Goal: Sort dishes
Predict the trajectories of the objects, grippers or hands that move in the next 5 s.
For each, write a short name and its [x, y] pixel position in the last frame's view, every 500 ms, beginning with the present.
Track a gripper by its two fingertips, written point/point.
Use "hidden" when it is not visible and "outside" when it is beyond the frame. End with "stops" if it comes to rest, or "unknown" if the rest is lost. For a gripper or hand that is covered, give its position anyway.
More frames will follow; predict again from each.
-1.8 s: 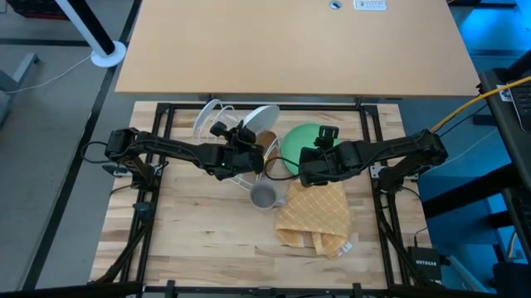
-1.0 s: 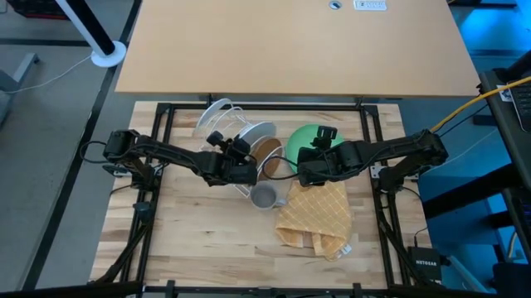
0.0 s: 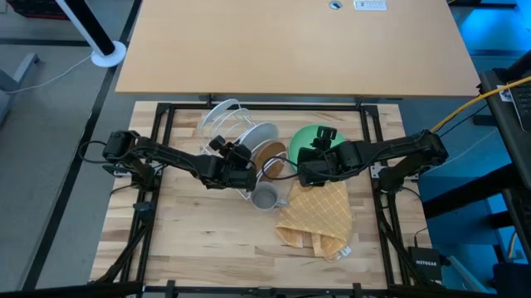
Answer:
pale blue plate: [256, 145] [253, 147] [251, 149] [250, 151] [249, 150] [247, 151] stops
robot's left gripper: [239, 141]/[245, 146] [239, 144]/[243, 150] [231, 150]/[235, 156] [229, 154]/[233, 160] [227, 148]/[231, 154] [224, 141]/[229, 147] [228, 135]/[233, 142] [221, 129]/[226, 136] [215, 134]/[220, 142] stops
robot's right gripper: [309, 155]/[311, 145] [309, 155]/[311, 145] [310, 156]/[312, 146] [310, 156]/[312, 146] [310, 156]/[312, 146] [310, 156]/[312, 146] [312, 148]/[314, 138] [317, 131]/[319, 122] [308, 123]/[310, 115] [316, 127]/[318, 120] [314, 129]/[315, 122]

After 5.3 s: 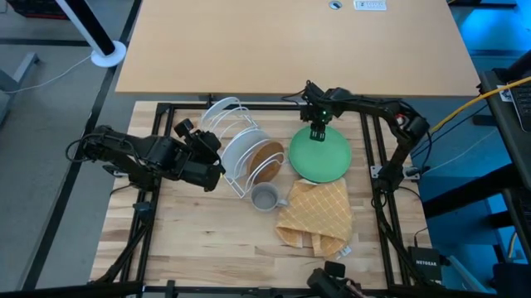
light green plate: [319, 153] [314, 154] [314, 148] [314, 141] [314, 138] [316, 139] [317, 139] [316, 137] [312, 134] [314, 134] [318, 134]
robot's left gripper: [213, 134]/[218, 141] [213, 134]/[218, 141] [213, 134]/[219, 141] [215, 130]/[221, 137] [245, 123]/[250, 130] [267, 121]/[270, 128] [280, 116]/[284, 122] [287, 117]/[291, 123] [288, 117]/[292, 123] [289, 119]/[293, 126] [290, 124]/[294, 131]
robot's right gripper: [314, 128]/[315, 123] [316, 129]/[316, 128] [321, 123]/[321, 123] [321, 111]/[321, 111] [320, 107]/[320, 106] [318, 111]/[318, 110] [318, 109]/[318, 108] [319, 106]/[319, 105] [313, 105]/[313, 105] [313, 108]/[313, 108] [317, 106]/[317, 106]

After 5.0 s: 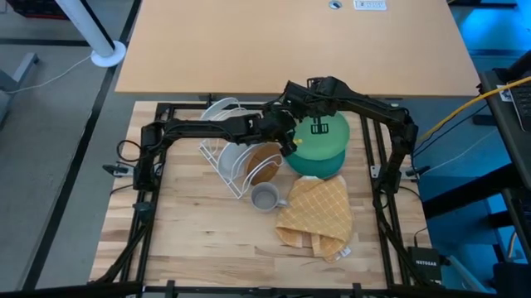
light green plate: [318, 134] [322, 137] [321, 139] [320, 140] [318, 141] [317, 141] [317, 138] [319, 135] [322, 132] [315, 108] [290, 82]
robot's left gripper: [290, 124]/[294, 131] [285, 124]/[288, 131] [284, 121]/[287, 128] [285, 124]/[289, 130] [285, 128]/[289, 134] [290, 125]/[294, 131] [294, 126]/[294, 126] [295, 125]/[295, 126] [299, 122]/[299, 122] [292, 102]/[293, 102] [260, 69]/[261, 69]
robot's right gripper: [317, 106]/[317, 106] [320, 108]/[320, 108] [319, 110]/[319, 110] [318, 113]/[318, 113] [317, 115]/[317, 115] [315, 114]/[315, 114] [317, 113]/[317, 113] [316, 115]/[316, 108] [323, 111]/[323, 102] [334, 91]/[339, 82] [346, 87]/[353, 79]

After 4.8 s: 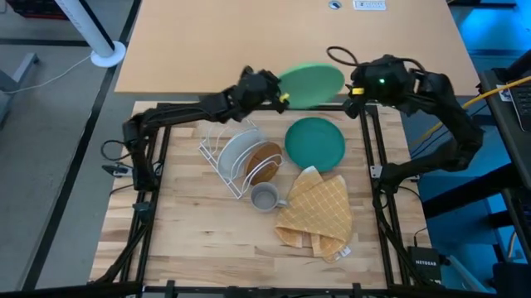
light green plate: [308, 86] [263, 76] [248, 96] [241, 110] [237, 121] [232, 133] stops
robot's left gripper: [279, 79]/[279, 79] [230, 73]/[230, 73] [215, 97]/[216, 97] [212, 112]/[213, 112] [209, 127]/[210, 128] [208, 139]/[209, 140] [206, 139]/[211, 141] [207, 134]/[215, 138] [205, 127]/[214, 131] [208, 133]/[215, 138] [208, 135]/[216, 140]
robot's right gripper: [346, 85]/[352, 77] [341, 90]/[347, 82] [329, 96]/[335, 88] [324, 104]/[329, 96] [321, 108]/[326, 100] [318, 108]/[323, 100] [315, 112]/[320, 105] [315, 112]/[320, 105] [320, 105]/[325, 98] [324, 111]/[329, 106] [323, 123]/[327, 120]

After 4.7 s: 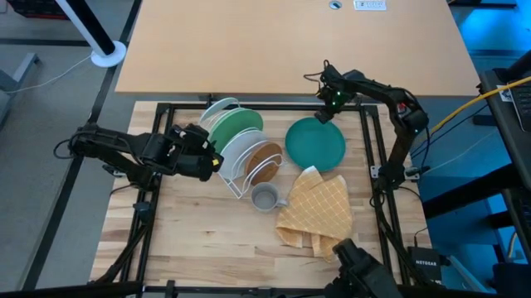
teal plate: [315, 145] [313, 144] [311, 144] [314, 132] [319, 117] [314, 113] [303, 115] [296, 120] stops
robot's left gripper: [208, 135]/[216, 140] [208, 135]/[216, 140] [208, 135]/[215, 140] [208, 135]/[215, 140] [208, 135]/[215, 140] [206, 127]/[214, 132] [223, 114]/[231, 119] [239, 112]/[246, 117] [255, 119]/[260, 125] [259, 110]/[265, 116] [269, 113]/[270, 114]
robot's right gripper: [324, 119]/[329, 115] [322, 125]/[326, 122] [322, 130]/[325, 127] [325, 127]/[326, 127] [333, 104]/[334, 104] [333, 78]/[334, 77] [322, 81]/[323, 80] [310, 92]/[311, 91] [308, 96]/[308, 95] stops

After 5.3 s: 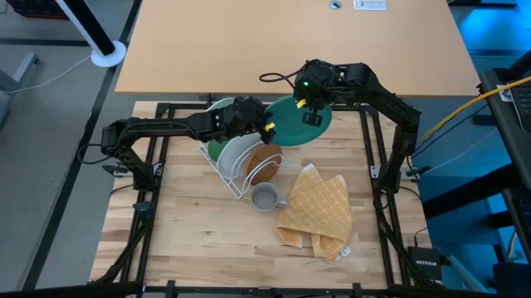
teal plate: [295, 121] [296, 114] [299, 96] [275, 75] [242, 77] [229, 93] [225, 109] [224, 120] [227, 125] stops
robot's left gripper: [269, 112]/[270, 113] [269, 112]/[270, 113] [271, 95]/[272, 96] [249, 69]/[250, 70] [209, 76]/[210, 77] [197, 89]/[199, 90] [199, 107]/[201, 108] [198, 121]/[201, 123] [200, 121]/[207, 125] [197, 109]/[204, 114] [171, 120]/[178, 124]
robot's right gripper: [307, 98]/[307, 96] [306, 101]/[308, 92] [325, 81]/[329, 72] [347, 73]/[354, 64] [347, 75]/[353, 66] [347, 75]/[353, 66] [346, 76]/[352, 67] [341, 82]/[346, 73] [341, 82]/[346, 74] [340, 83]/[346, 74] [346, 100]/[352, 93]

